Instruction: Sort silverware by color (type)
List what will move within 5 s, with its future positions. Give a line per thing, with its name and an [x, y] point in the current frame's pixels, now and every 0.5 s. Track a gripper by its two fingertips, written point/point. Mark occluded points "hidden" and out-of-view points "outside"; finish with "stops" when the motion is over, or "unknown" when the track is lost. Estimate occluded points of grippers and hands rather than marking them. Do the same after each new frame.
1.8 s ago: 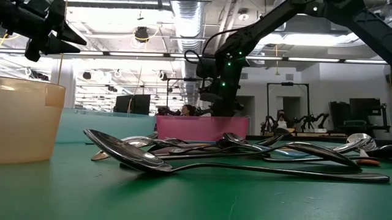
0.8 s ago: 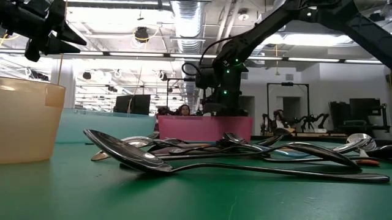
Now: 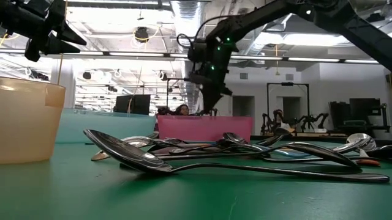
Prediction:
slim shiny metal spoon: hidden hidden hidden hidden hidden [192, 81] [174, 63] [129, 32] [123, 63] [124, 93] [127, 108]
robot's right gripper: [205, 114]/[205, 114] [199, 133]/[209, 134] [207, 141]/[215, 140] [217, 140]/[217, 140] [209, 118]/[209, 118] [192, 82]/[192, 82] [177, 65]/[177, 65] [129, 33]/[129, 33] [120, 59]/[120, 59] [125, 99]/[125, 99] [129, 115]/[129, 116]

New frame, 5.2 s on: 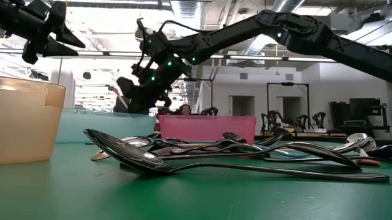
robot's right gripper: [127, 111]/[129, 112] [127, 107]/[131, 108] [145, 110]/[146, 110] [155, 121]/[153, 118] [152, 131]/[148, 126] [154, 143]/[151, 136] [148, 144]/[146, 140] [128, 134]/[128, 131] [118, 130]/[118, 130] [122, 136]/[122, 136] [124, 138]/[124, 138]

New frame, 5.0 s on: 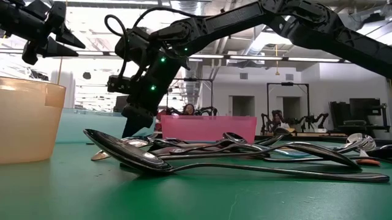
black metal spoon: [126, 141] [128, 142] [131, 142] [134, 143] [134, 143] [134, 143] [127, 143] [136, 131] [145, 102] [163, 57] [194, 68]
robot's right gripper: [124, 138]/[124, 138] [133, 144]/[133, 144] [135, 145]/[134, 142] [130, 115]/[127, 113] [132, 132]/[126, 129] [137, 145]/[132, 141] [143, 150]/[142, 149] [148, 145]/[148, 145] [151, 103]/[151, 103] [167, 57]/[167, 57] [196, 64]/[197, 64]

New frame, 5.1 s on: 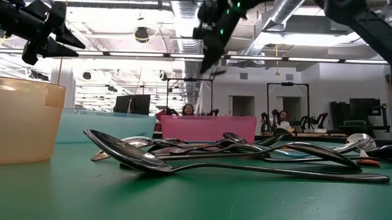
black metal spoon: [200, 73] [206, 114] hidden hidden hidden hidden hidden hidden hidden hidden hidden
robot's right gripper: [200, 73]/[200, 73] [205, 116]/[205, 116] [200, 126]/[200, 126] [197, 128]/[197, 128] [196, 127]/[196, 127] [198, 128]/[198, 128] [208, 137]/[208, 137] [208, 132]/[209, 132] [220, 68]/[220, 71] [276, 83]/[276, 88] [330, 109]/[322, 114]

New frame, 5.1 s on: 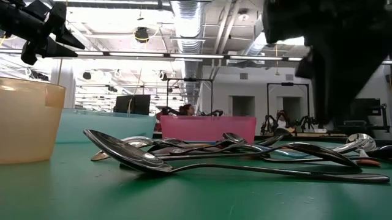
black metal spoon: [336, 158] [336, 158] [336, 158] [336, 158] [336, 157] [340, 156] [332, 149] [293, 115] [246, 95] [223, 89] [217, 90]
blue plastic spoon: [300, 152] [300, 152] [300, 152] [300, 152] [300, 152] [300, 152] [307, 152] [343, 148] [364, 161] [369, 162] [370, 162]
large dark metal spoon: [227, 164] [227, 164] [227, 164] [227, 164] [227, 164] [227, 164] [226, 164] [220, 163] stops
robot's right gripper: [334, 121]/[325, 125] [351, 163]/[340, 163] [356, 174]/[345, 172] [357, 178]/[346, 175] [347, 179]/[340, 176] [336, 175]/[336, 175] [318, 159]/[318, 159] [286, 113]/[286, 113] [237, 95]/[237, 95] [207, 78]/[207, 78] [213, 90]/[213, 90]

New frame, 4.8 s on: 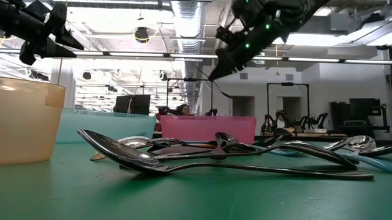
black metal spoon: [215, 84] [221, 100] [212, 114] hidden hidden hidden hidden hidden hidden hidden hidden
robot's left gripper: [77, 56]/[83, 50] [75, 56]/[82, 51] [74, 58]/[81, 52] [73, 58]/[80, 52] [73, 58]/[80, 53] [73, 59]/[80, 53] [73, 59]/[80, 53] [80, 53]/[86, 46] outside [91, 16]/[90, 3] [97, 41]/[99, 30]
robot's right gripper: [208, 79]/[209, 79] [215, 95]/[215, 95] [209, 114]/[209, 114] [211, 117]/[211, 117] [205, 130]/[207, 129] [201, 117]/[203, 117] [221, 80]/[220, 82] [254, 28]/[252, 35] [285, 49]/[283, 57] [296, 73]/[297, 80] [299, 76]/[300, 82]

